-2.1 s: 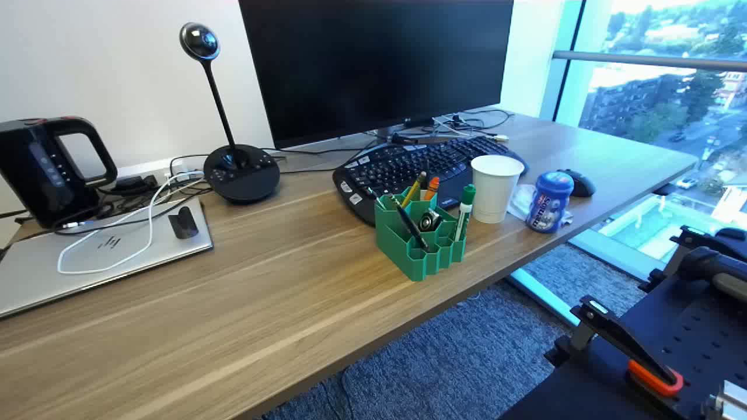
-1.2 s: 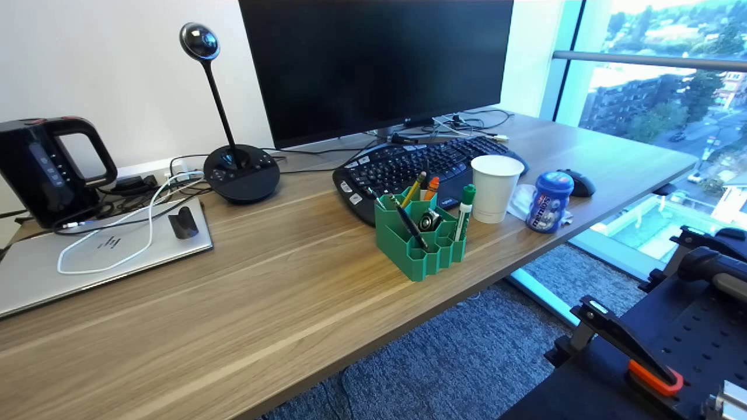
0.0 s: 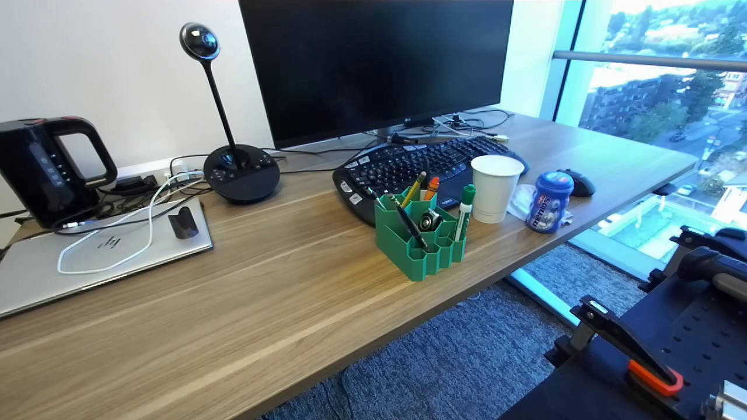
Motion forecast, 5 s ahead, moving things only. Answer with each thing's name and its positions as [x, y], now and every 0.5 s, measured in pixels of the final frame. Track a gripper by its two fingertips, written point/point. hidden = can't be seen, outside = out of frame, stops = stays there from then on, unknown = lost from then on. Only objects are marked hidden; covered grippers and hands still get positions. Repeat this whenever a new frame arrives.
gripper: outside outside outside outside outside outside outside outside outside outside outside/[690, 5]

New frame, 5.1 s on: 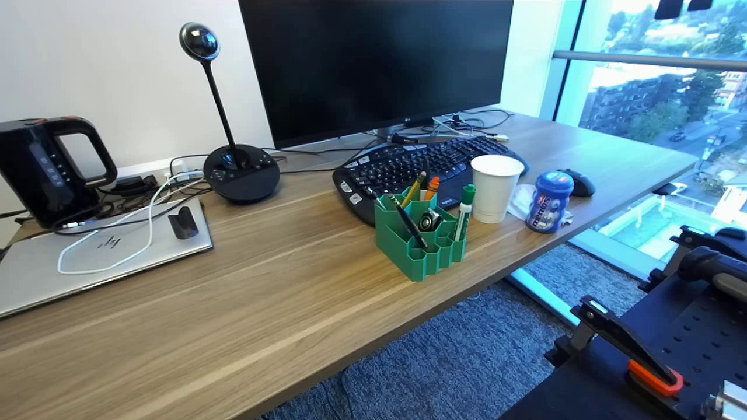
gripper: [698, 12]/[669, 20] [687, 50]/[656, 62] [695, 74]/[665, 90] [693, 74]/[663, 91] [692, 91]/[655, 109] [664, 103]/[623, 121] [642, 105]/[602, 119] [639, 113]/[602, 126] [635, 118]/[599, 131] [622, 122]/[589, 136] [621, 113]/[588, 125]

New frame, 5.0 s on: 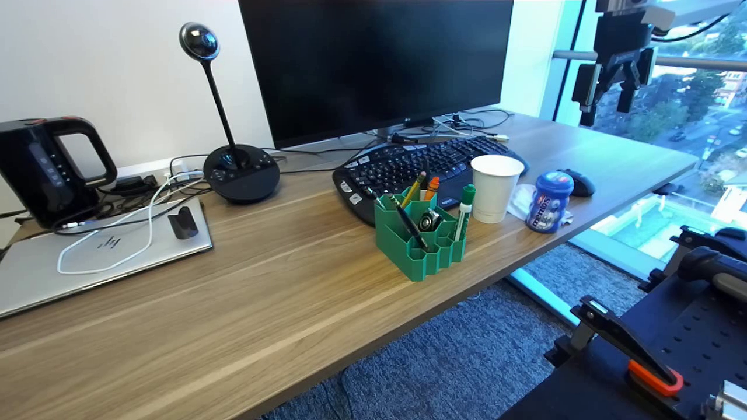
gripper: [621, 113]/[588, 125] [622, 112]/[588, 124] [622, 113]/[588, 125] [621, 123]/[586, 135] [614, 130]/[580, 143] [611, 138]/[577, 151] [610, 144]/[576, 157] [608, 143]/[574, 156] [605, 150]/[571, 163] [601, 161]/[567, 173] [597, 165]/[564, 178]

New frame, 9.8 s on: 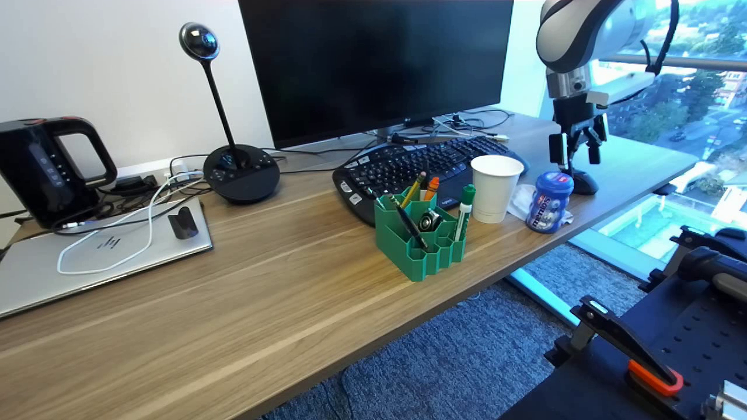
gripper: [593, 165]/[569, 179] [595, 163]/[570, 177] [592, 163]/[568, 176] [593, 159]/[571, 172] [608, 157]/[585, 171] [622, 154]/[596, 167] [624, 153]/[595, 166] [616, 155]/[587, 167] [612, 157]/[583, 168] [608, 158]/[579, 169] [606, 164]/[578, 175]

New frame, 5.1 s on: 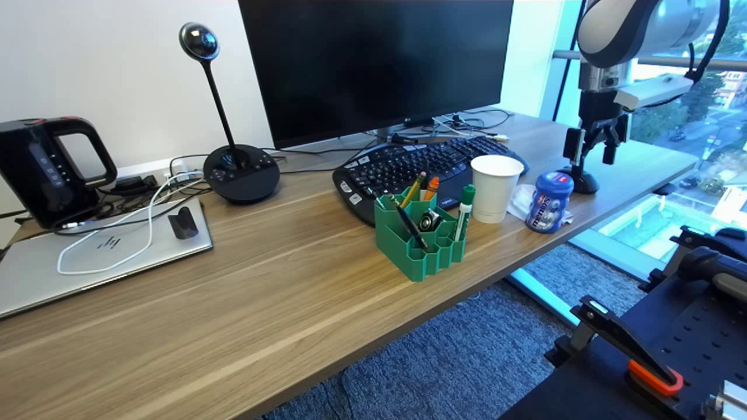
gripper: [606, 165]/[578, 176] [601, 169]/[573, 180] [597, 173]/[568, 184] [598, 173]/[568, 184] [599, 172]/[569, 183] [596, 174]/[568, 184] [591, 175]/[569, 183] [591, 175]/[568, 183] [595, 172]/[564, 183] stops

